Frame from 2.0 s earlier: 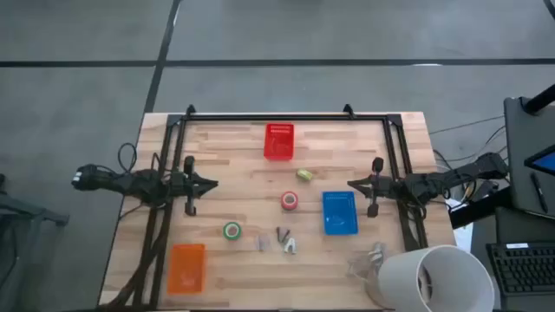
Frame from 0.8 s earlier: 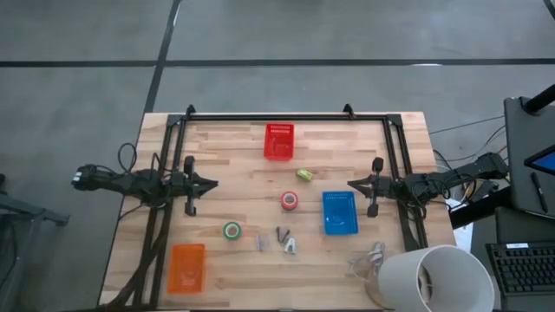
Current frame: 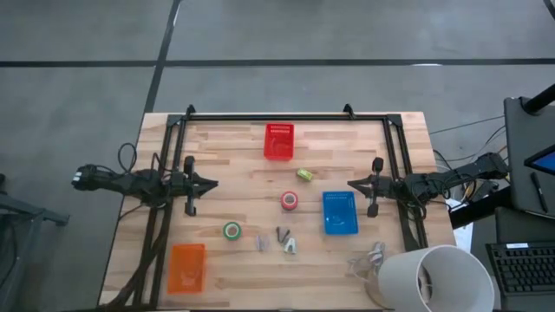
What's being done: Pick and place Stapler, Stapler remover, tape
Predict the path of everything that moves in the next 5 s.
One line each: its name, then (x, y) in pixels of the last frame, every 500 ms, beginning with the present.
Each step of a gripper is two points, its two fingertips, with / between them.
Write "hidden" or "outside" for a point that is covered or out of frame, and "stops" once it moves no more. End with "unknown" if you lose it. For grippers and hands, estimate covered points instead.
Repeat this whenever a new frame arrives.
robot's right gripper: (347, 184)/(347, 184) (351, 175)/(351, 175) (334, 179)/(334, 179) (306, 181)/(308, 176) (301, 177)/(307, 164) (302, 178)/(307, 167) stops

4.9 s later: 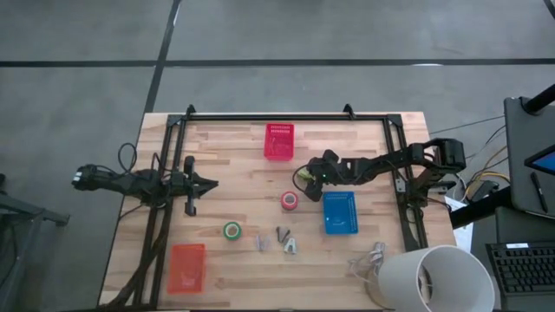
small green staple box: (304, 174) (304, 173) (304, 172) (290, 150) (282, 139) stops
robot's right gripper: (305, 179)/(310, 170) (305, 176)/(307, 171) (302, 174)/(304, 170) (290, 155)/(292, 149) (278, 140)/(280, 135) (279, 139)/(280, 134) (280, 138)/(282, 130) (281, 142)/(284, 133) (282, 145)/(285, 135) (286, 160)/(289, 150) (298, 176)/(302, 167)

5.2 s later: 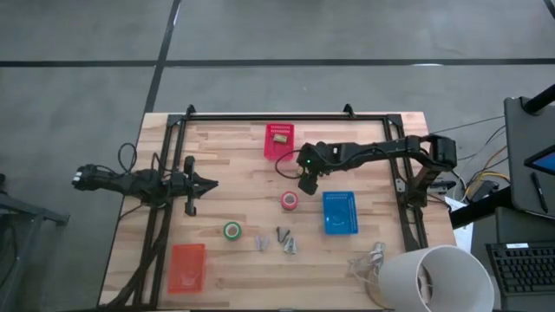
small green staple box: hidden (304, 175) (304, 175) (304, 175) (304, 175) (304, 175) (304, 174) (296, 159) (281, 137) hidden (279, 134)
robot's right gripper: (302, 177)/(306, 167) (300, 177)/(306, 166) (301, 177)/(306, 167) (301, 176)/(306, 167) (301, 176)/(306, 168) (302, 177)/(306, 170) (303, 175)/(305, 170) (296, 164)/(299, 159) (278, 140)/(280, 134) stops

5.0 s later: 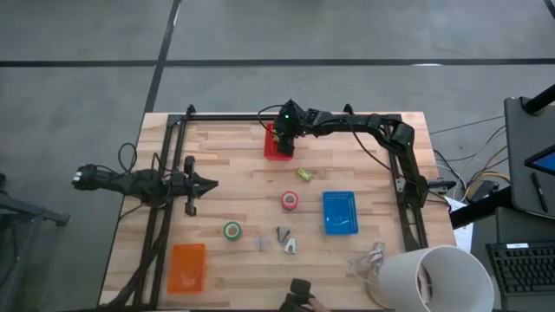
robot's right gripper: (277, 137)/(279, 131) (277, 138)/(280, 129) (283, 147)/(287, 138) (293, 168)/(296, 158) (302, 176)/(306, 167) (301, 178)/(305, 170) (301, 178)/(305, 171) (301, 176)/(303, 171) (298, 176)/(300, 171) (293, 176)/(295, 171) (284, 164)/(285, 159)

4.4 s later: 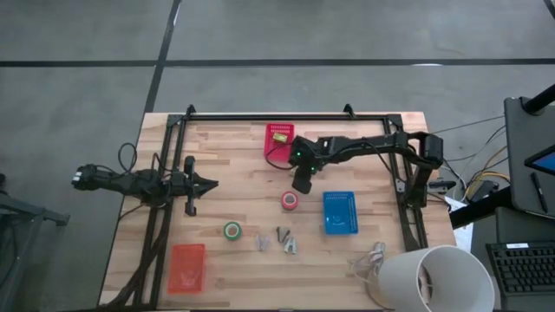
small green staple box: hidden hidden (282, 139) (283, 132) (282, 124) (280, 124) (281, 128) (282, 132) (283, 132) (283, 132) hidden
robot's right gripper: (295, 177)/(296, 173) (286, 167)/(287, 162) (282, 150)/(283, 145) (281, 137)/(282, 132) (280, 129)/(281, 124) (277, 129)/(279, 125) (279, 134)/(280, 130) (279, 137)/(281, 132) (279, 138)/(280, 131) (279, 136)/(281, 129) (281, 155)/(282, 148)

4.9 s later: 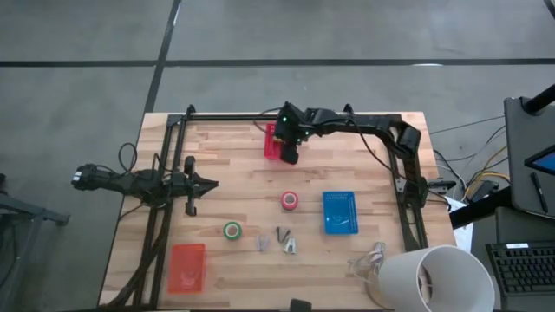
red tape roll: (290, 200) (290, 200) (290, 200) (290, 200) (290, 200) (290, 200) (290, 200) (306, 198) (317, 200) (328, 202) (336, 204)
robot's right gripper: (280, 150)/(282, 143) (286, 170)/(287, 163) (286, 187)/(286, 180) (287, 196)/(287, 188) (290, 198)/(289, 191) (289, 196)/(288, 193) (292, 195)/(292, 193) (306, 191)/(306, 190) (331, 192)/(332, 190) (341, 197)/(341, 195) (338, 200)/(339, 199)

